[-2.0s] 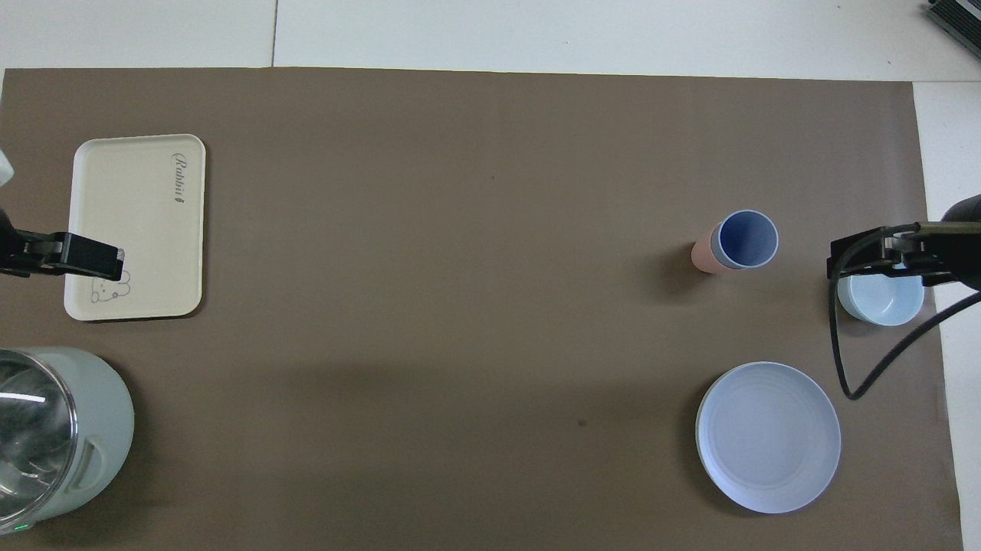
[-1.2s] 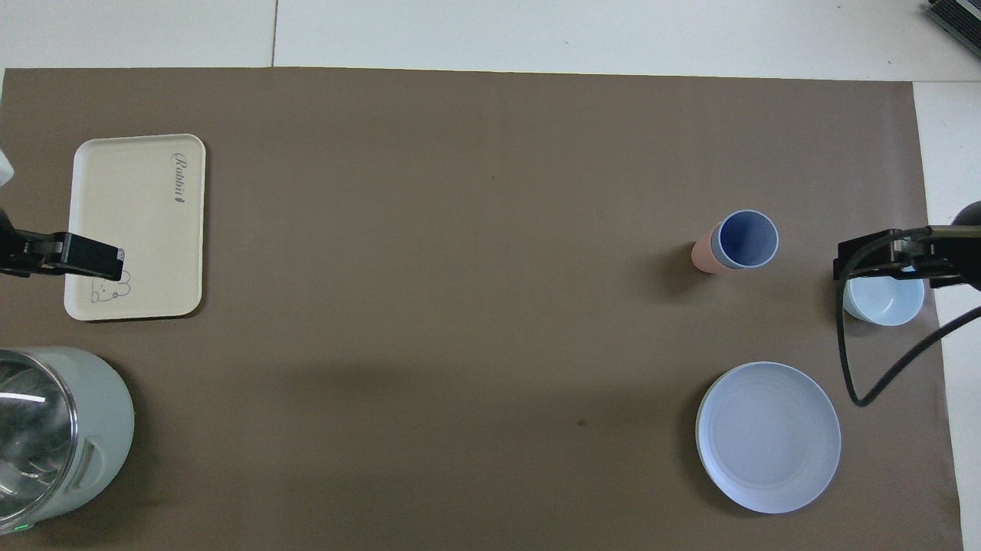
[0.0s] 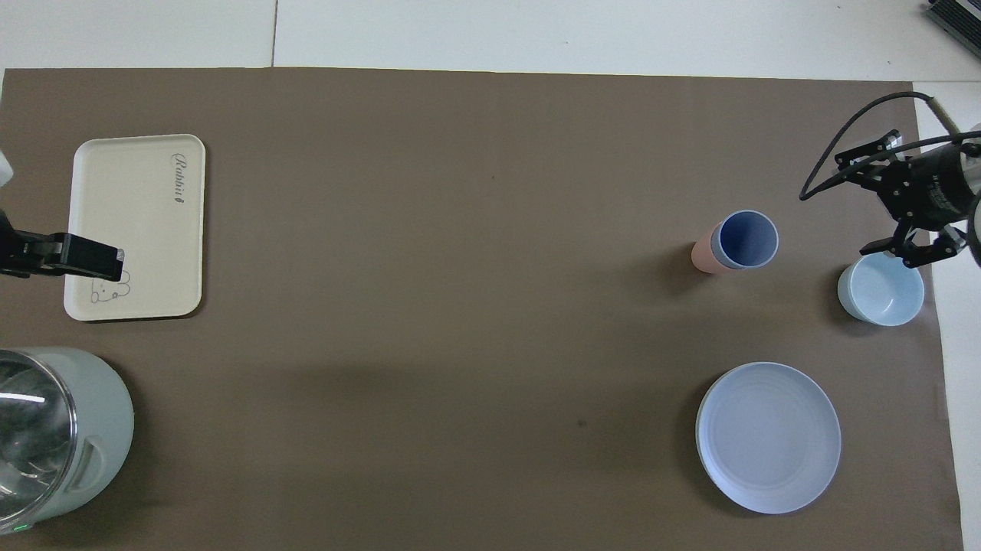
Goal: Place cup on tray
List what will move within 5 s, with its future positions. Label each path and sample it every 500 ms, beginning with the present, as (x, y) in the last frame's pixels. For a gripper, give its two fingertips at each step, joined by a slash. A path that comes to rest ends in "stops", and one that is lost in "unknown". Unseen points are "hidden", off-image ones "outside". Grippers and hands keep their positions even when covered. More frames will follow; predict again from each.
blue cup: (739, 242) (739, 242) (739, 242) (739, 242) (739, 242) (739, 242) (736, 241) (721, 242) (684, 244) (584, 229) (537, 228)
pink cup: (725, 248) (725, 248) (725, 248) (725, 248) (725, 248) (725, 248) (724, 248) (715, 247) (681, 248) (591, 234) (546, 233)
robot's right gripper: (866, 245)/(825, 188) (831, 248)/(811, 189) (815, 255)/(804, 197) (779, 259)/(771, 205) (753, 277)/(743, 225) (740, 277)/(735, 225) (717, 277)/(713, 226) (693, 275)/(688, 231) (655, 274)/(646, 229) (576, 264)/(568, 213) (538, 269)/(530, 214)

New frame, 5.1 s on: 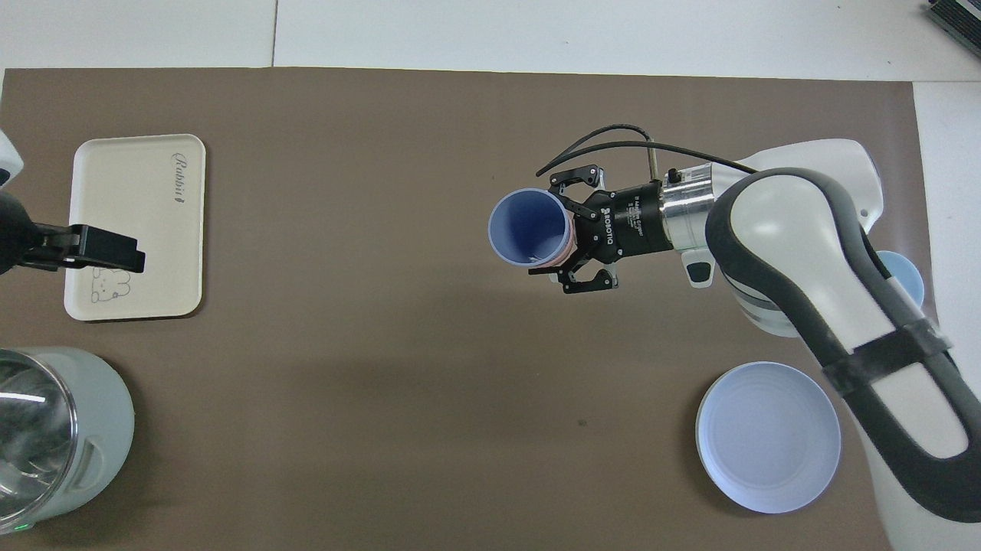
blue cup: (532, 228) (477, 214) (471, 211) (471, 211) (469, 205) (434, 189) (314, 168) (159, 165) (90, 189) (121, 217) (129, 232)
pink cup: (541, 233) (491, 222) (484, 220) (484, 220) (486, 217) (503, 201) (554, 171) (636, 163) (700, 191) (711, 217) (716, 241)
robot's left gripper: (135, 262)/(53, 261) (310, 219)/(238, 251) (408, 195)/(354, 232) (467, 211)/(424, 235) (442, 216)/(439, 218) (413, 200)/(409, 202) (279, 173)/(275, 176) (89, 177)/(86, 178) (27, 189)/(24, 190) (93, 223)/(90, 224) (97, 234)/(94, 235)
robot's right gripper: (533, 268)/(526, 213) (482, 257)/(483, 201) (475, 255)/(476, 197) (475, 254)/(477, 197) (476, 254)/(477, 196) (482, 243)/(485, 184) (534, 205)/(544, 148) (636, 199)/(645, 145) (679, 231)/(684, 181) (692, 242)/(697, 194) (686, 264)/(691, 219)

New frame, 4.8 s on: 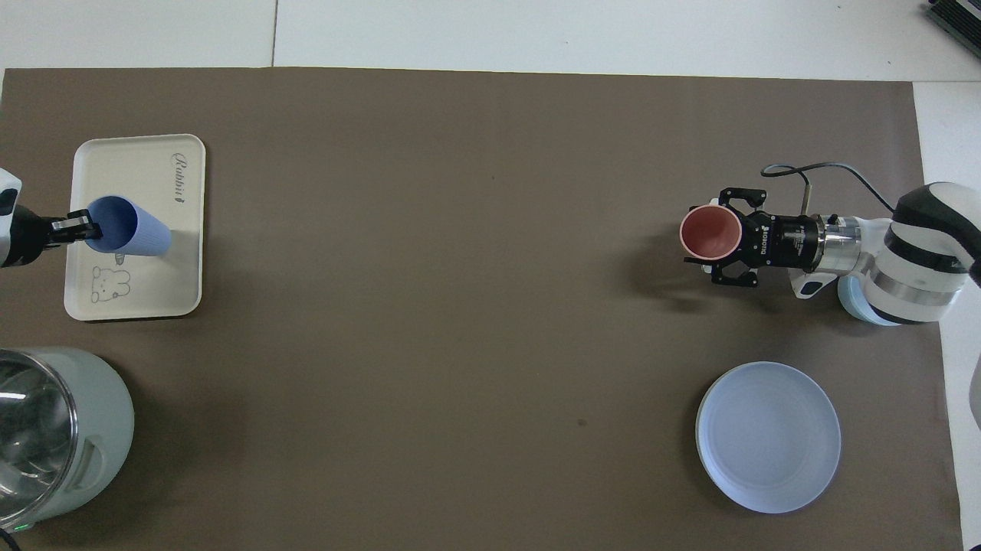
pink cup: (711, 233) (720, 248) (720, 250) (715, 253) (712, 256) (718, 249) (725, 243) (722, 249) stops
robot's left gripper: (95, 229)/(93, 230) (102, 234)/(90, 238) (65, 208)/outside (106, 267)/(24, 253) (114, 275)/(29, 255) (101, 284)/(18, 270) (132, 275)/(50, 262) (146, 276)/(65, 266) (138, 279)/(55, 269) stops
robot's right gripper: (682, 254)/(687, 208) (690, 271)/(696, 227) (688, 271)/(695, 226) (688, 274)/(695, 229) (688, 280)/(696, 229) (699, 271)/(711, 216) (721, 266)/(731, 209) (716, 271)/(722, 213) (722, 295)/(710, 240) (751, 305)/(708, 267) (796, 286)/(737, 259)

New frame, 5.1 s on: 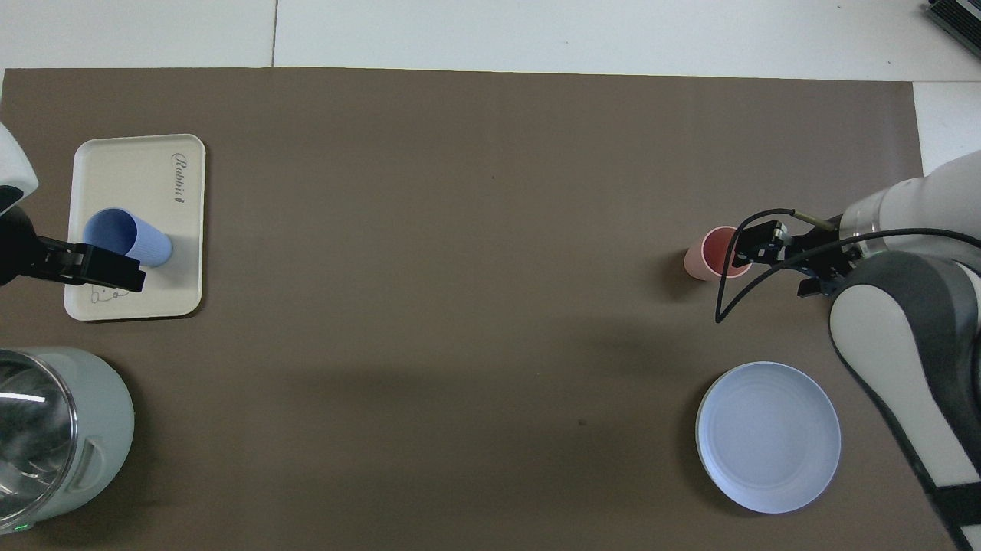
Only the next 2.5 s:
robot's right gripper: (802, 283)/(741, 257) (856, 266)/(777, 249) (878, 255)/(791, 243) (889, 252)/(802, 239) (910, 250)/(823, 238) (917, 258)/(829, 245)

